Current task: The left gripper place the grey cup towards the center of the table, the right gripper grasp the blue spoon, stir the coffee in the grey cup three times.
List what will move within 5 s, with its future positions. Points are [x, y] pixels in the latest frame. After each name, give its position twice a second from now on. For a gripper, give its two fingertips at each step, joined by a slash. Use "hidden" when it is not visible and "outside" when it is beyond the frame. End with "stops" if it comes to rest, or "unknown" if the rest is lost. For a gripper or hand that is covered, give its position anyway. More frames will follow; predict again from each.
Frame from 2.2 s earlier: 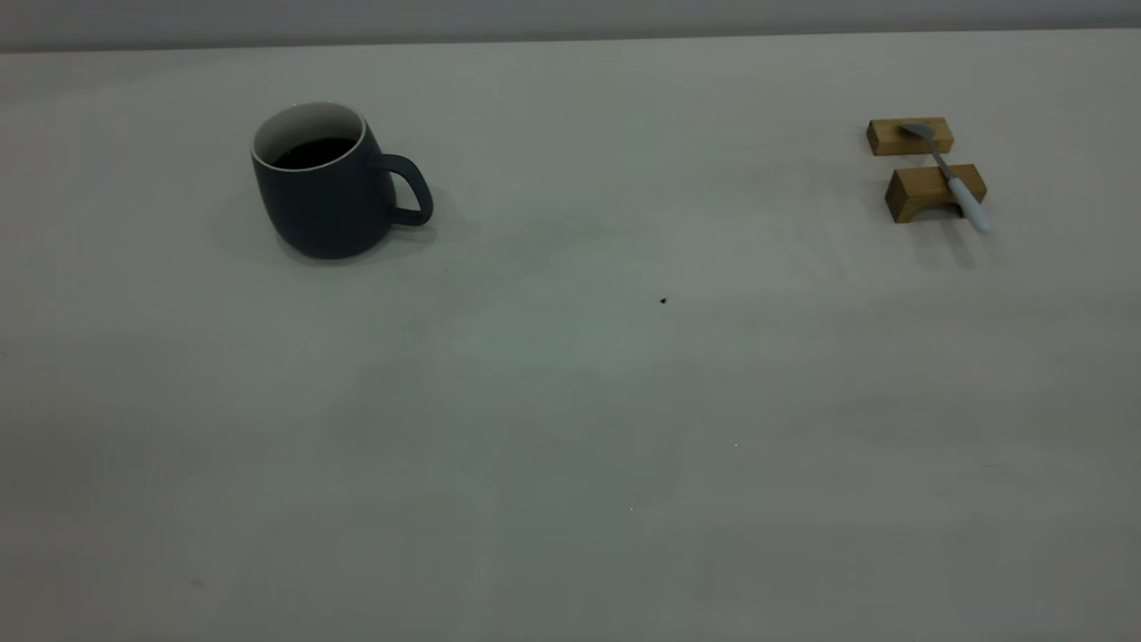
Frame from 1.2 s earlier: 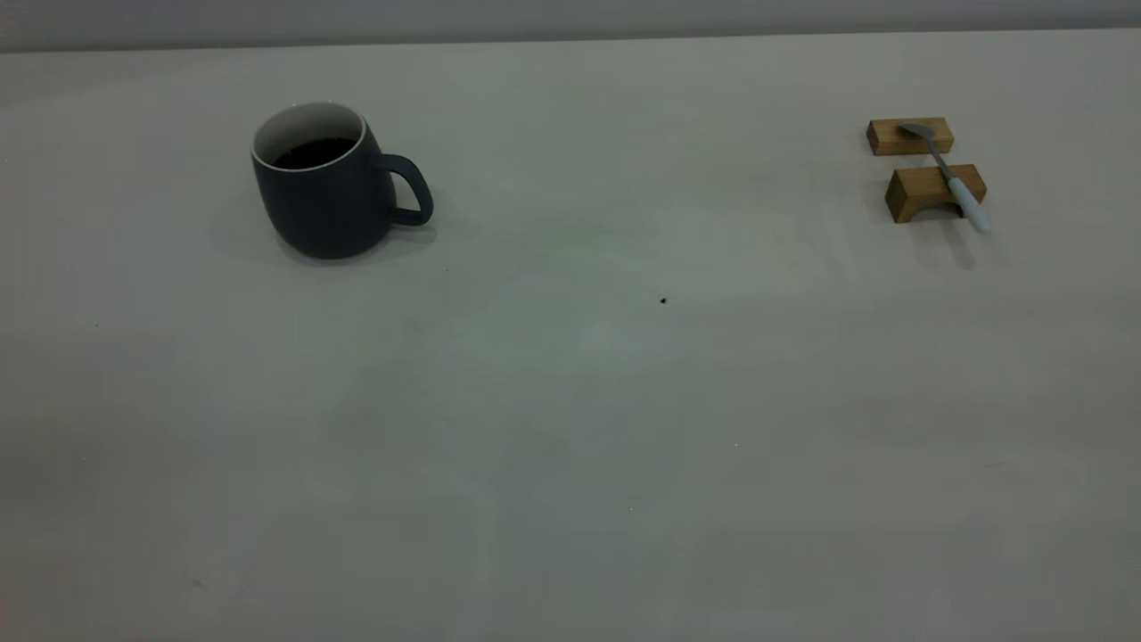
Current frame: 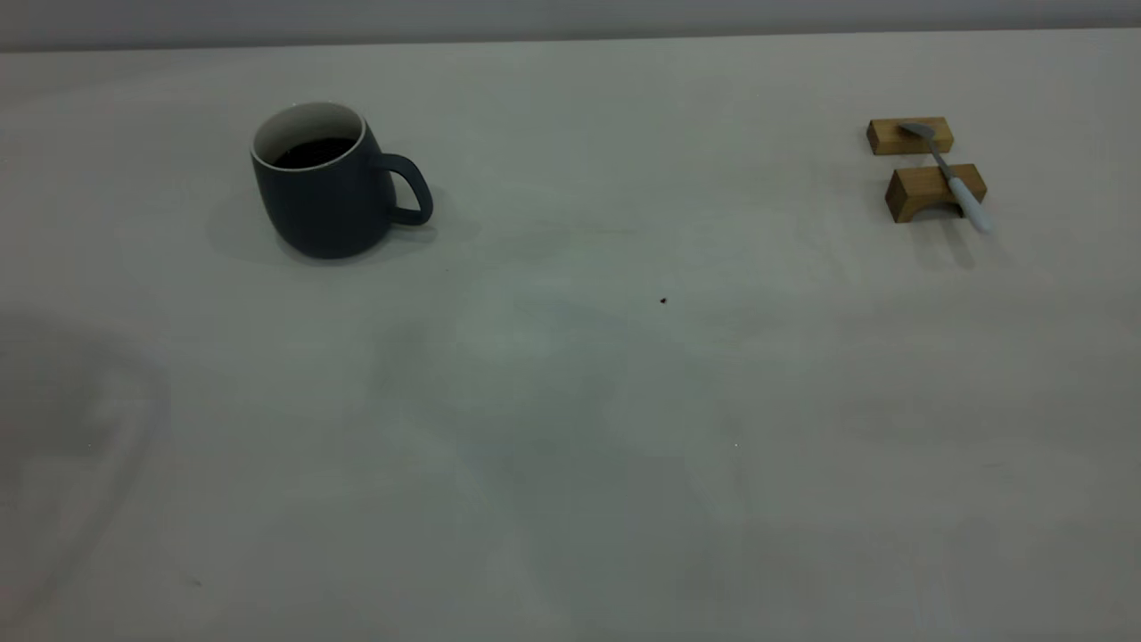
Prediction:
dark grey cup: [337, 180] [337, 180] [337, 180] [363, 183] [455, 193] [510, 199] [548, 204] [586, 208] stops
robot's left gripper: outside outside/[12, 28] [177, 87]/[158, 147] [287, 113]/[257, 169] [390, 120]/[354, 175] [515, 125]/[478, 184] outside/[443, 45] outside outside outside outside

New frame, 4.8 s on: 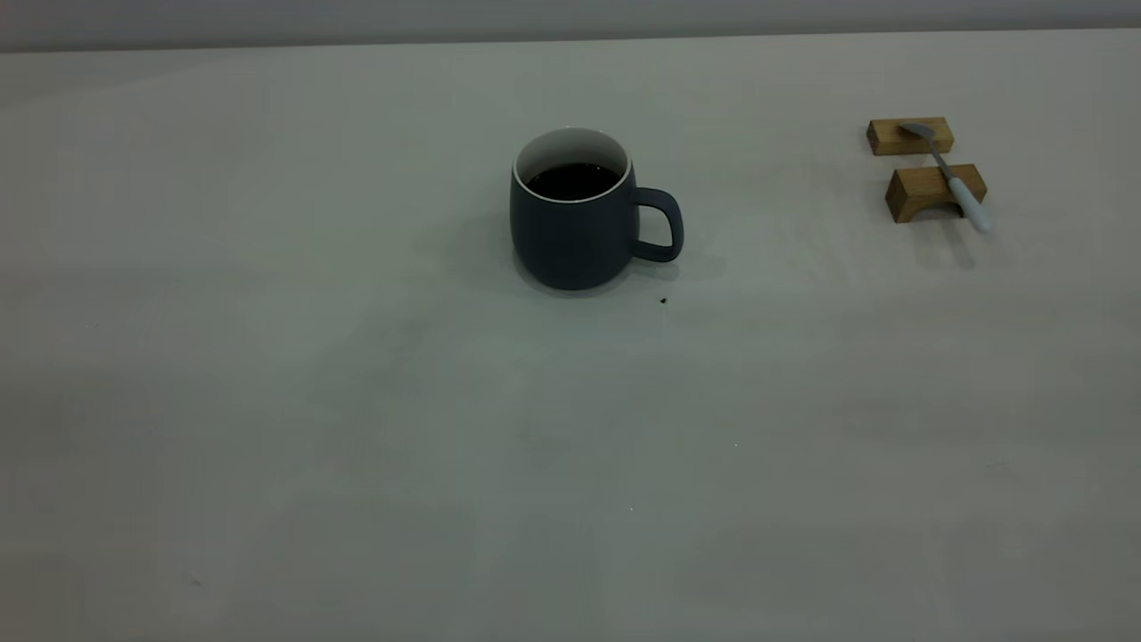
robot's right gripper: outside outside outside outside outside outside outside [1098, 99]/outside [964, 172]/[1049, 151] [949, 193]/[1025, 167] [945, 220]/[1017, 193]

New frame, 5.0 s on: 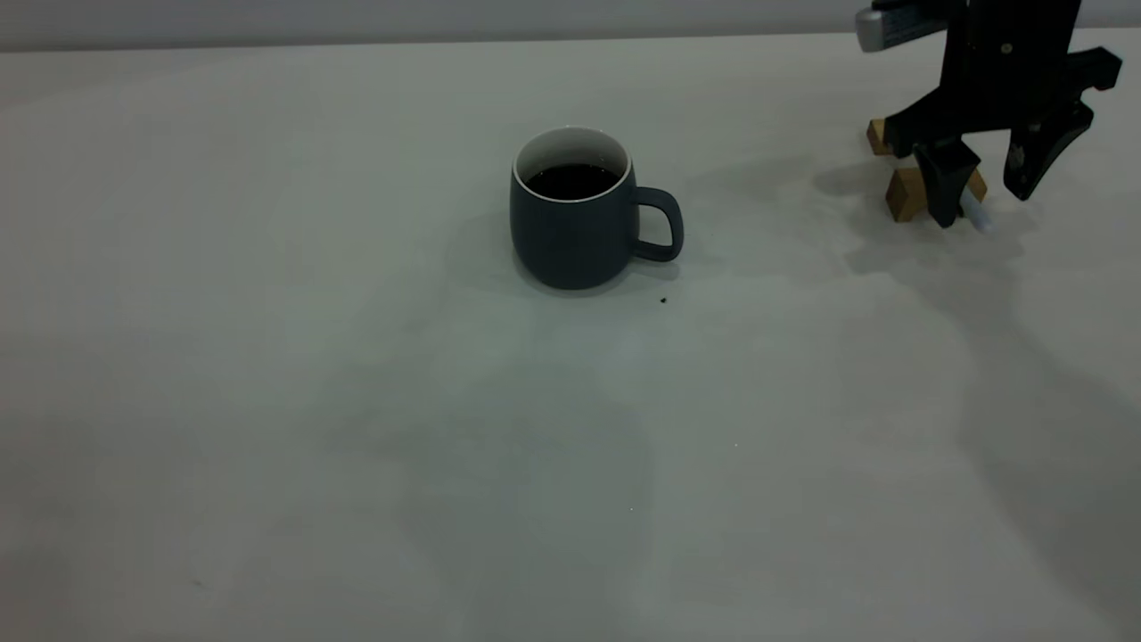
blue-handled spoon: [949, 177] [949, 177] [949, 177] [950, 178] [964, 82] [858, 35] [698, 15] [635, 28] [551, 61] [541, 90] [546, 84]
robot's right gripper: [944, 217]/[1018, 190] [957, 231]/[1030, 206] [952, 233]/[1017, 213] [967, 232]/[995, 224] [998, 140]/[1016, 135] [870, 110]/[889, 114] [665, 18]/[681, 37] outside/[612, 17] outside/[516, 13] [497, 28]/[502, 46] [500, 21]/[505, 39]

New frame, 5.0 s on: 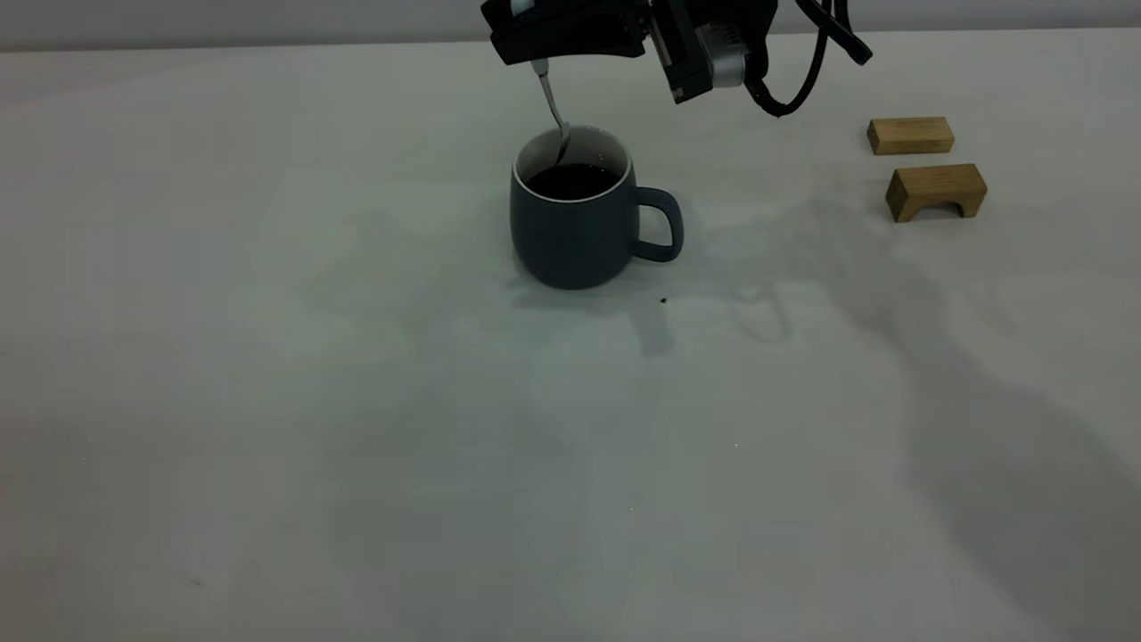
blue-handled spoon: [546, 84] [539, 61] [541, 78] [542, 104] [562, 141] [591, 137] [567, 144] [577, 143] [587, 141] [553, 151] [545, 142]
robot's right gripper: [500, 21]/[505, 39] outside/[493, 7] [491, 2]/[492, 16] [498, 43]/[496, 55] [514, 88]/[512, 99] [561, 63]/[559, 74] [503, 87]/[502, 99] [488, 45]/[486, 58] [555, 42]/[554, 53] [500, 92]/[500, 103] [498, 78]/[496, 88]

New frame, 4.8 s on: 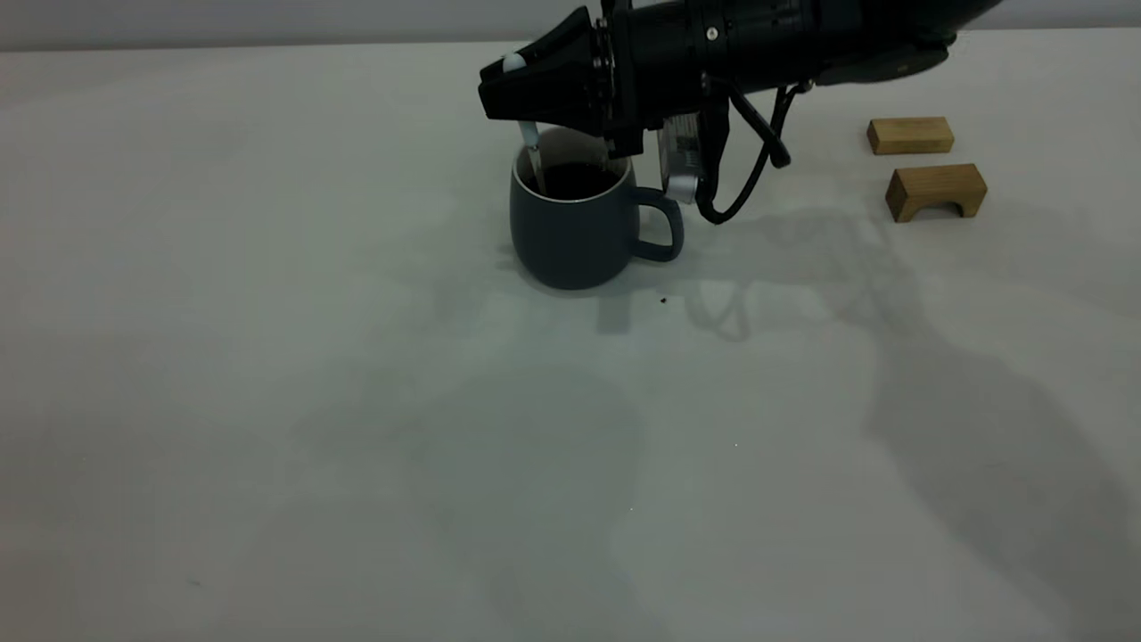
blue-handled spoon: [533, 150] [562, 130] [566, 137] [570, 143] [572, 142] [571, 134] [560, 141] [537, 165] stops
robot's right gripper: [492, 86]/[491, 96] [525, 66]/[524, 74] [494, 84]/[492, 93] [549, 65]/[547, 73] [488, 92]/[486, 101] [534, 62]/[532, 71] [534, 58]/[529, 82] [536, 36]/[530, 88] [575, 80]/[589, 141] [867, 5]/[946, 28] outside

